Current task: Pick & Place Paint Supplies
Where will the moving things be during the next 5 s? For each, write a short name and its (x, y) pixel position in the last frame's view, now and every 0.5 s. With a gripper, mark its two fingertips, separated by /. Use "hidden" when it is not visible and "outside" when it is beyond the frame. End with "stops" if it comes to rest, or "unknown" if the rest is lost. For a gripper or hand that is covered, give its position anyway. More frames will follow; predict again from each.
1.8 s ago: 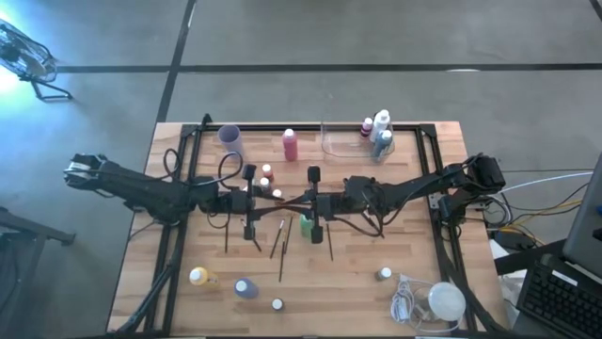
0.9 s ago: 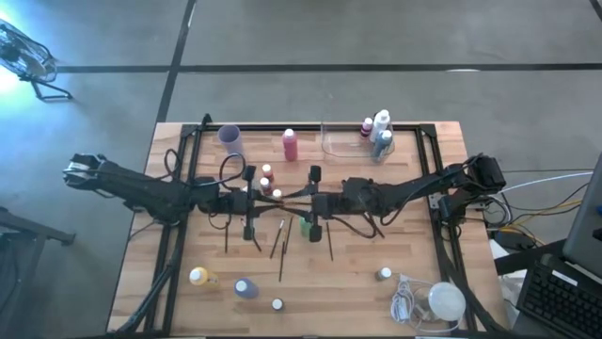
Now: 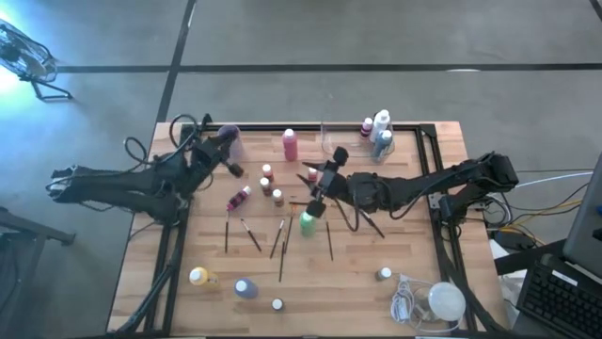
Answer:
paintbrush with red-orange tip: (236, 139) (231, 132) (227, 129) (228, 132) (230, 136) (230, 138) hidden hidden hidden hidden hidden
robot's left gripper: (235, 128)/(235, 128) (229, 118)/(229, 118) (227, 120)/(227, 120) (230, 123)/(230, 123) (232, 128)/(232, 128) (232, 129)/(233, 129) (231, 124)/(235, 126) (239, 118)/(243, 121) (263, 131)/(265, 136) (272, 129)/(277, 139) (280, 129)/(286, 139)
robot's right gripper: (298, 173)/(303, 163) (312, 165)/(318, 155) (337, 165)/(343, 152) stops

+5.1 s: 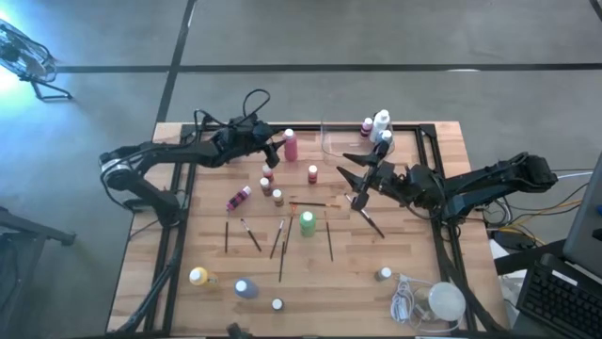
large pink paint bottle: (290, 145) (290, 145) (290, 145) (290, 145) (290, 145) (290, 146) (288, 155) (290, 169) (291, 178) stops
robot's left gripper: (280, 130)/(286, 140) (279, 134)/(284, 143) (275, 137)/(282, 150) (282, 140)/(289, 153) (291, 139)/(297, 151) (291, 140)/(295, 149) (292, 145)/(294, 154) (295, 167)/(295, 178) (296, 173)/(294, 184) stops
robot's right gripper: (337, 166)/(343, 154) (338, 165)/(342, 155) (338, 164)/(342, 156) (337, 166)/(343, 154) (338, 165)/(342, 155) (337, 165)/(341, 158) (332, 168)/(335, 161) (310, 179)/(314, 166) (292, 175)/(297, 159) (288, 176)/(293, 160) (288, 173)/(291, 163)

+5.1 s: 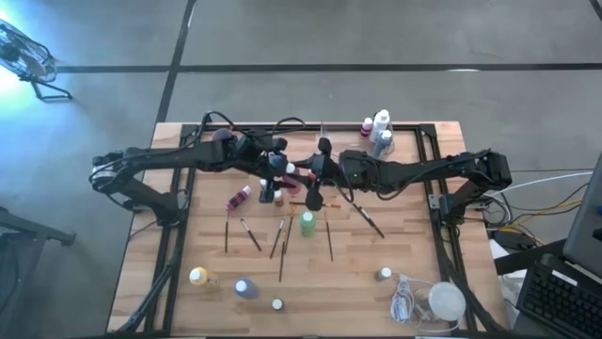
large pink paint bottle: (292, 180) (293, 175) (318, 153) (337, 135) (346, 123) (350, 123) (353, 125) (355, 128) stops
robot's left gripper: (298, 174)/(295, 185) (296, 162)/(296, 177) (284, 141)/(288, 160) (276, 136)/(283, 154) stops
robot's right gripper: (288, 171)/(290, 164) (291, 166)/(293, 160) (314, 150)/(317, 145) (346, 120)/(350, 116) (345, 109)/(350, 107) (348, 111)/(353, 109) (349, 113)/(354, 112) (349, 114)/(356, 111) (349, 114)/(356, 111) (353, 112)/(363, 108) (355, 113)/(363, 107)

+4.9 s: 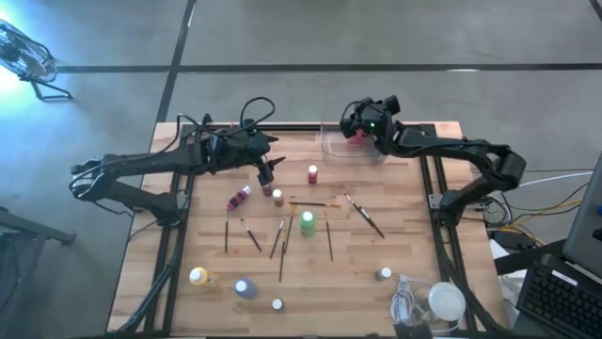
robot's left gripper: (278, 138)/(284, 156) (278, 137)/(285, 155) (278, 137)/(285, 155) (278, 137)/(285, 155) (278, 137)/(285, 155) (278, 138)/(285, 156) (267, 158)/(267, 178) (231, 156)/(231, 178) (234, 166)/(234, 186) (243, 187)/(243, 205) (242, 189)/(244, 204)
robot's right gripper: (355, 106)/(365, 101) (361, 137)/(361, 137) (357, 136)/(357, 136) (354, 132)/(354, 132) (356, 128)/(356, 128) (355, 130)/(355, 130) (347, 167)/(347, 167) (370, 182)/(370, 181) (369, 182)/(369, 182) (364, 185)/(364, 185) (359, 188)/(359, 188)

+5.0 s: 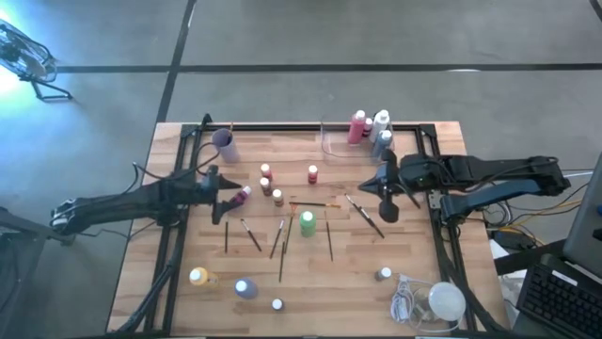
robot's right gripper: (358, 188)/(358, 188) (351, 194)/(351, 194) (347, 203)/(347, 203) (351, 199)/(351, 196) (344, 207)/(345, 197) (337, 211)/(337, 201) (337, 211)/(337, 201) (337, 214)/(337, 204) (337, 210)/(338, 208) (338, 209)/(338, 209) (339, 198)/(339, 198)

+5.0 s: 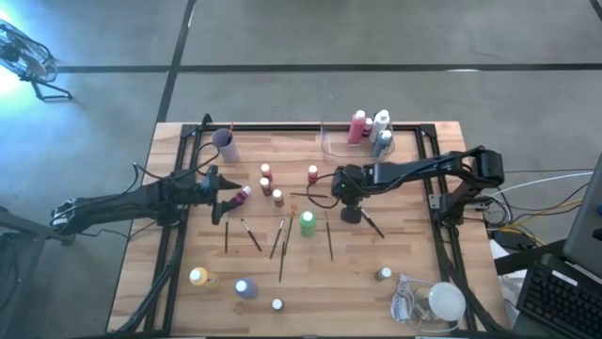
dark paintbrush with gold ferrule: (316, 195) (313, 171) (309, 155) (302, 198) (279, 191) (268, 205) (268, 211) (268, 221) stops
robot's left gripper: (241, 189)/(244, 204) (242, 190)/(244, 205) (241, 190)/(243, 206) (242, 189)/(244, 204) (244, 188)/(246, 201) (245, 183)/(247, 192) (248, 187)/(246, 197) (264, 189)/(263, 198) (284, 192)/(282, 201) (289, 198)/(287, 206) (288, 202)/(286, 207)
robot's right gripper: (340, 199)/(340, 199) (339, 178)/(339, 178) (329, 159)/(329, 159) (320, 179)/(320, 179) (304, 174)/(304, 174) (293, 184)/(293, 184) (291, 191)/(291, 191) (290, 198)/(290, 198) stops

